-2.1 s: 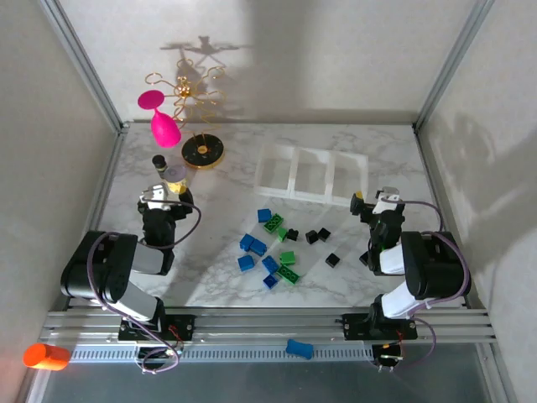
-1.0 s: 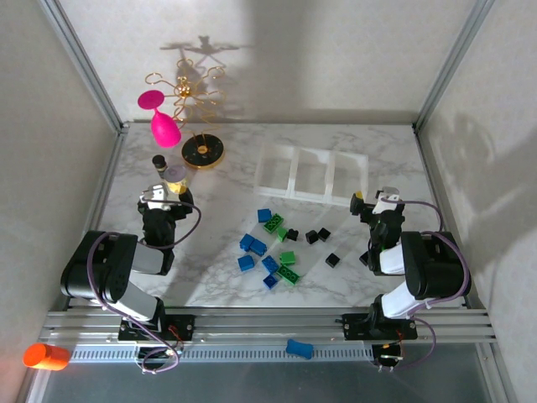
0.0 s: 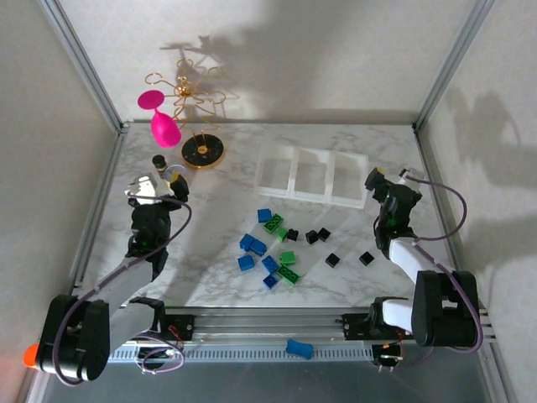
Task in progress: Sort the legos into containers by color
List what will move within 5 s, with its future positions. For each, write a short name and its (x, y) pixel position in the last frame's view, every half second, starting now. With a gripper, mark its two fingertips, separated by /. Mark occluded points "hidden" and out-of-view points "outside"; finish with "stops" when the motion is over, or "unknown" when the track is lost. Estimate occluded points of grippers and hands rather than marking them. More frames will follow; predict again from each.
robot's left gripper: (145, 183)/(174, 174) (153, 188)/(178, 174) (196, 196)/(222, 191) (231, 207)/(257, 206) (233, 211)/(259, 209) (231, 211)/(258, 208) (232, 209)/(259, 206) (227, 207)/(255, 203) (215, 196)/(242, 189) (209, 194)/(236, 186) (206, 193)/(233, 186)
robot's right gripper: (381, 171)/(407, 186) (364, 182)/(389, 196) (325, 194)/(352, 202) (306, 223)/(333, 226) (304, 240)/(325, 243) (305, 239)/(322, 241) (309, 237)/(318, 238) (305, 224)/(314, 223) (281, 185)/(290, 184) (266, 172)/(277, 171) (266, 172)/(280, 170)

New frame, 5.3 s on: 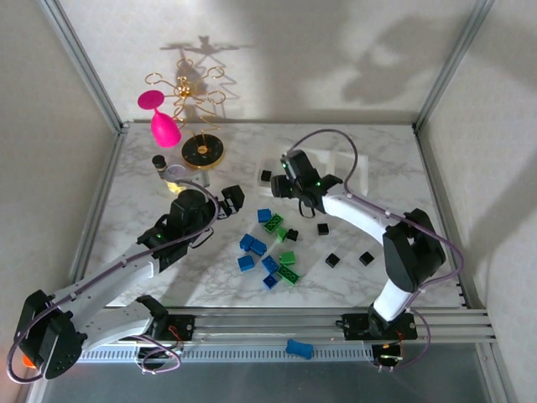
robot's left gripper: (211, 195)/(237, 188) (222, 209)/(247, 203) (224, 212)/(249, 206) (223, 212)/(249, 205) (220, 209)/(245, 202) (219, 209)/(244, 203) (217, 208)/(242, 201) (205, 193)/(230, 183) (200, 192)/(226, 182) (202, 190)/(227, 180) (212, 193)/(237, 184)
robot's right gripper: (277, 185)/(294, 183) (283, 229)/(303, 228) (287, 229)/(306, 230) (294, 232)/(312, 233) (292, 237)/(308, 237) (294, 239)/(305, 239) (293, 224)/(302, 224) (270, 183)/(279, 182) (271, 170)/(280, 169) (269, 167)/(282, 165) (278, 170)/(296, 170)

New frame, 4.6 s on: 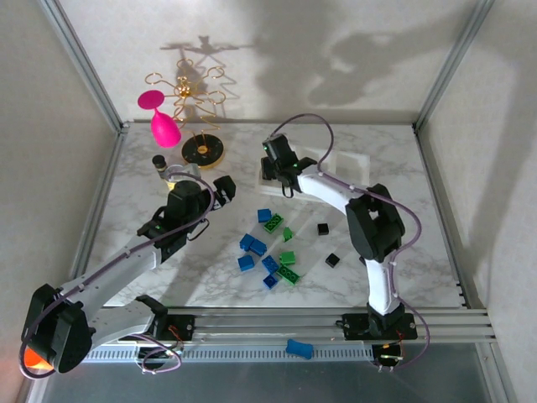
black lego brick: (323, 228) (323, 228) (323, 228) hidden hidden hidden hidden hidden hidden (276, 184) (276, 184)
robot's left gripper: (202, 190)/(227, 179) (217, 195)/(242, 187) (230, 207)/(254, 202) (235, 211)/(259, 206) (235, 212)/(260, 207) (234, 212)/(259, 207) (224, 206)/(249, 199) (207, 196)/(232, 186) (203, 194)/(228, 183) (203, 194)/(227, 182) (209, 195)/(232, 185)
robot's right gripper: (268, 165)/(282, 163) (283, 179)/(301, 178) (304, 217)/(326, 218) (315, 227)/(334, 228) (316, 226)/(329, 227) (317, 227)/(326, 228) (291, 201)/(299, 201) (269, 176)/(277, 175) (270, 170)/(279, 169) (268, 167)/(281, 165) (278, 172)/(295, 171)

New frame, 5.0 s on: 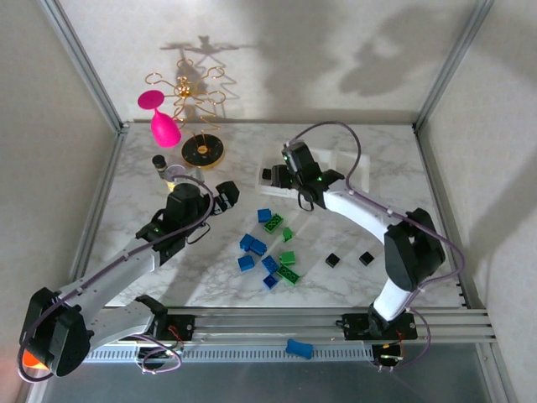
black lego brick: (332, 260) (332, 260) (332, 260) (332, 260) hidden hidden hidden hidden hidden (278, 175) (278, 175)
robot's left gripper: (209, 195)/(233, 186) (229, 211)/(253, 206) (237, 220)/(262, 218) (241, 224)/(266, 224) (241, 223)/(266, 223) (240, 222)/(265, 222) (218, 206)/(244, 201) (205, 197)/(230, 190) (206, 195)/(232, 188) (209, 194)/(235, 188) (232, 202)/(257, 201)
robot's right gripper: (278, 173)/(295, 172) (302, 215)/(323, 216) (318, 245)/(342, 250) (324, 254)/(342, 261) (325, 254)/(336, 258) (322, 247)/(332, 250) (296, 199)/(306, 200) (271, 168)/(281, 167) (267, 163)/(279, 161) (271, 155)/(288, 153) (302, 184)/(324, 187)

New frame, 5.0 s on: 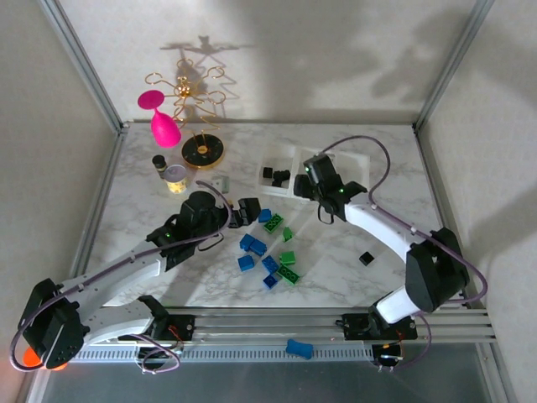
robot's left gripper: (232, 202)/(257, 201) (248, 211)/(273, 213) (254, 212)/(279, 216) (254, 212)/(279, 217) (254, 212)/(280, 216) (250, 210)/(276, 213) (225, 199)/(252, 196) (203, 194)/(230, 186) (200, 193)/(227, 184) (202, 194)/(228, 185) (207, 197)/(233, 189)
robot's right gripper: (301, 183)/(323, 186) (341, 218)/(364, 230) (360, 243)/(381, 263) (358, 249)/(372, 264) (358, 252)/(367, 260) (351, 237)/(359, 242) (305, 198)/(314, 200) (270, 168)/(279, 169) (270, 163)/(280, 163) (267, 163)/(283, 162) (270, 174)/(288, 172)

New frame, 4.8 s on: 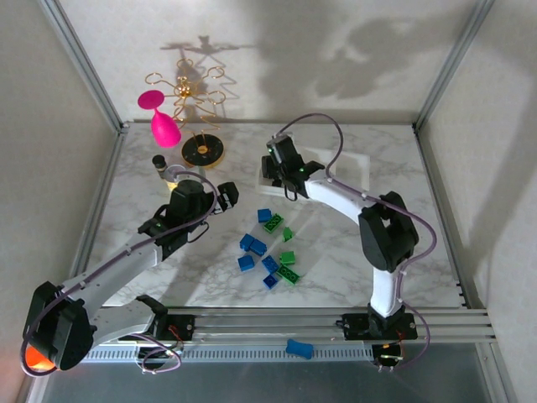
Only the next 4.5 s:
robot's left gripper: (205, 195)/(231, 187) (215, 204)/(241, 199) (212, 215)/(238, 209) (212, 215)/(239, 209) (212, 215)/(238, 209) (213, 215)/(239, 209) (219, 204)/(246, 198) (224, 197)/(250, 191) stops
robot's right gripper: (269, 163)/(286, 162) (270, 202)/(290, 197) (275, 233)/(296, 226) (282, 238)/(298, 233) (284, 236)/(294, 233) (289, 214)/(298, 213) (306, 175)/(316, 175) (307, 170)/(317, 172) (305, 169)/(319, 171) (298, 165)/(314, 167)

